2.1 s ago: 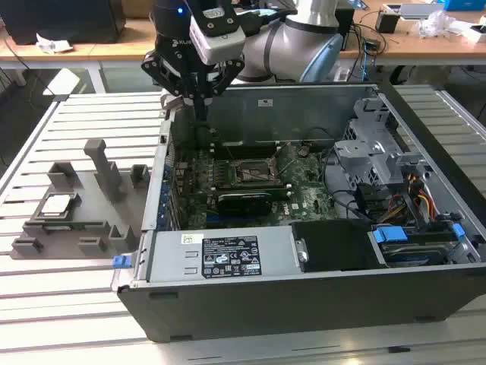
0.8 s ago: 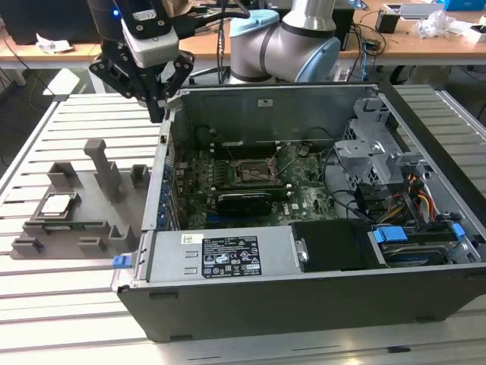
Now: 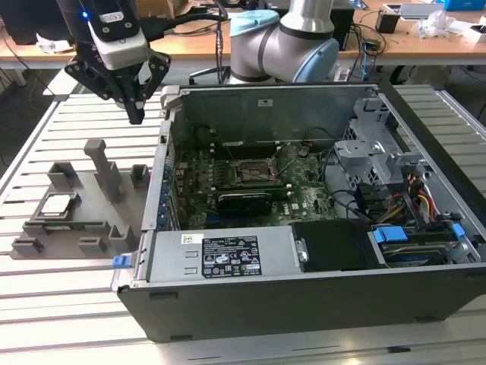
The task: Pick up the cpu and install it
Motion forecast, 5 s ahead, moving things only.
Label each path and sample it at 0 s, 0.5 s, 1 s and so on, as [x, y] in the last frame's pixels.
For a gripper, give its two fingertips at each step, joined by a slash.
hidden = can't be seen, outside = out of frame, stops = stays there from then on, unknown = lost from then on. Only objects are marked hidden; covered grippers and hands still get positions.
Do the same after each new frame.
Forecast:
black two-finger robot gripper: [133, 123]/[139, 122] [127, 123]/[133, 123] [115, 125]/[121, 124] [104, 125]/[110, 125] [93, 126]/[99, 126] [83, 127]/[89, 126] [73, 128]/[79, 127] [63, 128]/[70, 128] [55, 129]/[61, 128] [46, 130]/[52, 129] [37, 130]/[43, 129]

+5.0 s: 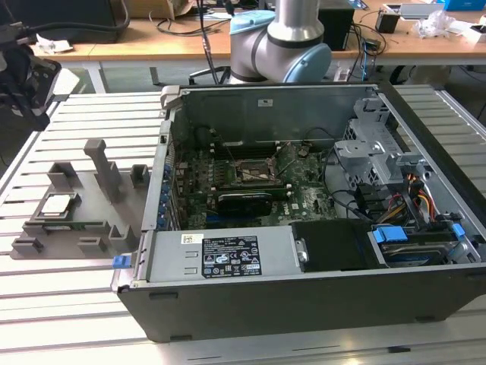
black two-finger robot gripper: [37, 130]/[43, 129] [27, 131]/[33, 130] [18, 131]/[25, 131] [11, 132]/[17, 132] [8, 132]/[14, 132] outside outside outside outside outside outside

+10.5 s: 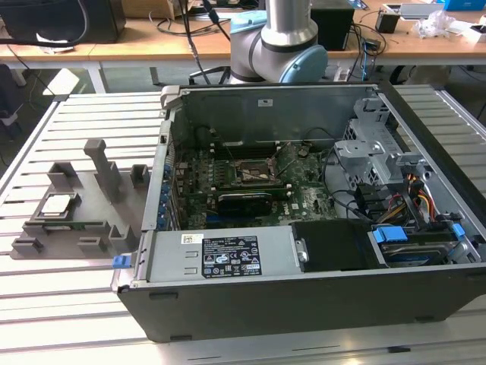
black two-finger robot gripper: [0, 138]/[15, 138] [0, 142]/[18, 141] [0, 145]/[20, 144] [0, 148]/[21, 147] [0, 151]/[23, 150] [0, 152]/[23, 151] [0, 153]/[24, 153] [0, 156]/[25, 155] [0, 158]/[26, 157] [0, 160]/[27, 159] [0, 161]/[28, 161]

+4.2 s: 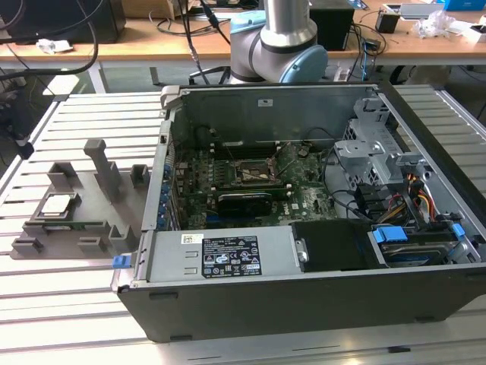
black two-finger robot gripper: [0, 159]/[27, 158] [0, 160]/[27, 160] [0, 162]/[28, 161] [0, 164]/[29, 163] [0, 165]/[30, 164] [0, 167]/[31, 166] [0, 169]/[32, 168] [0, 170]/[33, 170] [0, 172]/[34, 171] [0, 174]/[35, 173] [0, 175]/[36, 175]

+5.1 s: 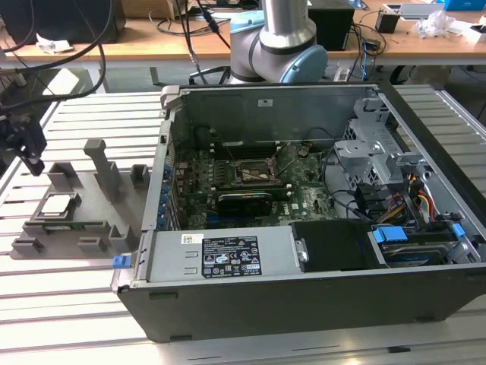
black two-finger robot gripper: [0, 176]/[36, 175] [1, 177]/[38, 177] [3, 179]/[39, 178] [4, 180]/[40, 180] [5, 182]/[41, 181] [6, 183]/[42, 183] [7, 184]/[43, 184] [8, 186]/[44, 186] [10, 188]/[45, 187] [11, 189]/[47, 189] [12, 191]/[48, 191]

